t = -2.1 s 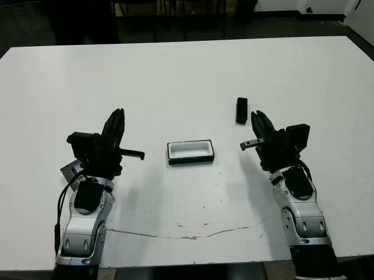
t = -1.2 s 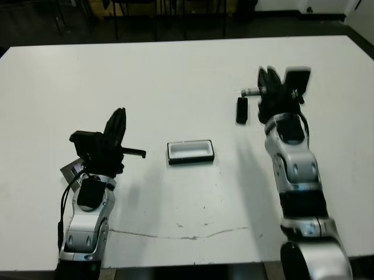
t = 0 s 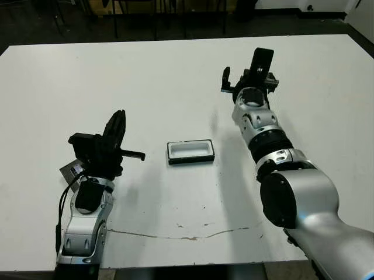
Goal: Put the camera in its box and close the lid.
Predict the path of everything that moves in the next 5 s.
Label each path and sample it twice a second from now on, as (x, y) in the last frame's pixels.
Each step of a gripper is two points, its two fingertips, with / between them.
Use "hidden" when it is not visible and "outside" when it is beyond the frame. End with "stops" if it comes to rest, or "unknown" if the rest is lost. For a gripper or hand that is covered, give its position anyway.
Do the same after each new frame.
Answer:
small black camera: hidden hidden (242, 110) (242, 110) (242, 110) (243, 110) (245, 110) (242, 108) (233, 107) (223, 106) (211, 124)
left gripper: (119, 110)/(124, 110) (119, 112)/(124, 113) (120, 114)/(124, 115) (120, 115)/(124, 116) (120, 115)/(124, 116) (120, 115)/(124, 115) (120, 114)/(125, 114) (121, 114)/(125, 114) (118, 116)/(123, 116) stops
right gripper: (228, 66)/(270, 72) (228, 80)/(268, 87) (226, 93)/(265, 101) (225, 103)/(263, 110) (228, 107)/(261, 114) (232, 108)/(259, 114) (238, 109)/(251, 112) (237, 107)/(249, 111) (235, 103)/(240, 113) (233, 99)/(230, 115) (217, 115)/(218, 131)

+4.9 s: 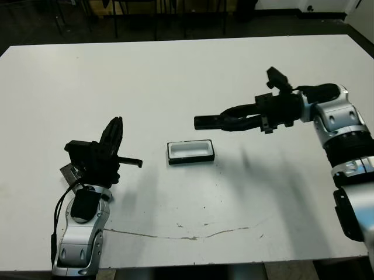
small black camera: (214, 123) (200, 131) (198, 140) (198, 145) (196, 148) (188, 150) stops
right gripper: (220, 114)/(221, 129) (206, 121)/(208, 137) (203, 131)/(206, 146) (203, 137)/(205, 151) (200, 139)/(202, 153) (193, 141)/(196, 155) (199, 128)/(202, 149) (220, 91)/(211, 123) (230, 75)/(207, 106) (204, 107)/(195, 121) (198, 126)/(195, 131)

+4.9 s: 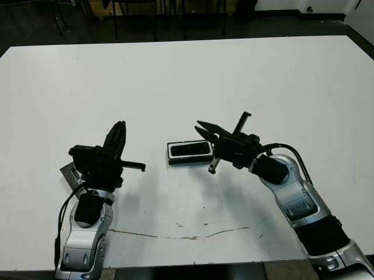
black box lid: (87, 183) (87, 183) (87, 183) (87, 183) (87, 183) (87, 183) (87, 183) (87, 183) (103, 174) (127, 171) (131, 172)
left gripper: (120, 121)/(124, 121) (120, 123)/(124, 123) (120, 122)/(125, 122) (112, 116)/(118, 117) (62, 143)/(68, 145) (25, 176)/(31, 178) (50, 194)/(55, 196) (72, 195)/(77, 198) (86, 177)/(91, 180) (112, 166)/(117, 168) (101, 154)/(106, 157)
right gripper: (197, 121)/(195, 126) (200, 146)/(198, 151) (204, 145)/(202, 150) (238, 113)/(234, 117) (258, 107)/(254, 111) (270, 106)/(266, 110) (272, 105)/(268, 109) (271, 106)/(266, 110) (268, 111)/(264, 115) (268, 113)/(264, 117) (268, 114)/(264, 118)

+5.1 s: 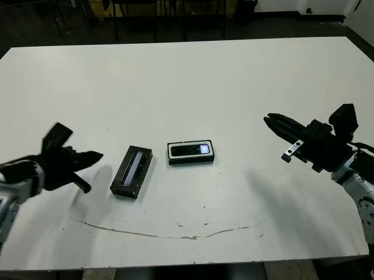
black box lid: (131, 172) (131, 172) (131, 172) (131, 172) (131, 172) (131, 172) (131, 172) (131, 172) (136, 164) (146, 144) (157, 124)
left gripper: (98, 152)/(103, 155) (91, 123)/(97, 123) (95, 126)/(111, 125) (107, 151)/(139, 149) (112, 166)/(152, 163) (112, 171)/(150, 173) (112, 173)/(147, 179) (114, 174)/(145, 179) (121, 165)/(146, 173) (134, 142)/(152, 156) (147, 120)/(157, 139)
right gripper: (268, 114)/(264, 118) (266, 117)/(262, 121) (264, 120)/(260, 124) (261, 123)/(257, 127) (259, 124)/(255, 128) (259, 125)/(255, 129) (259, 127)/(255, 131) (259, 127)/(255, 131) (260, 127)/(256, 131) (260, 124)/(256, 128) (261, 122)/(256, 125)

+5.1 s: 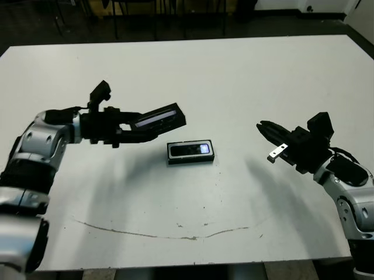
black box lid: (159, 120) (175, 137) (180, 142) (184, 145) (188, 146) (192, 147) (197, 149) (195, 150) stops
left gripper: (150, 116)/(158, 136) (163, 131)/(171, 151) (169, 136)/(176, 157) (172, 138)/(177, 161) (178, 140)/(183, 163) (183, 140)/(188, 164) (187, 140)/(192, 164) (186, 140)/(190, 165) (184, 139)/(189, 171) (161, 136)/(167, 169) (125, 127)/(140, 149)

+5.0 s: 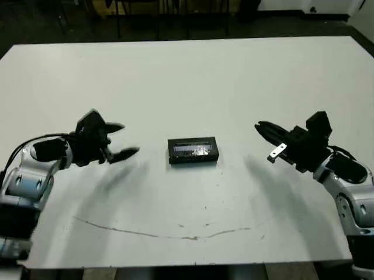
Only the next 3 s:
left gripper: (125, 127)/(140, 149) (147, 92)/(157, 94) (171, 125)/(176, 125) (178, 136)/(183, 137) (163, 126)/(167, 127) (135, 110)/(140, 110) (119, 100)/(123, 100)
right gripper: (258, 122)/(254, 125) (259, 120)/(255, 123) (258, 121)/(254, 125) (256, 123)/(252, 126) (258, 120)/(254, 123) (263, 116)/(258, 119) (266, 114)/(261, 117)

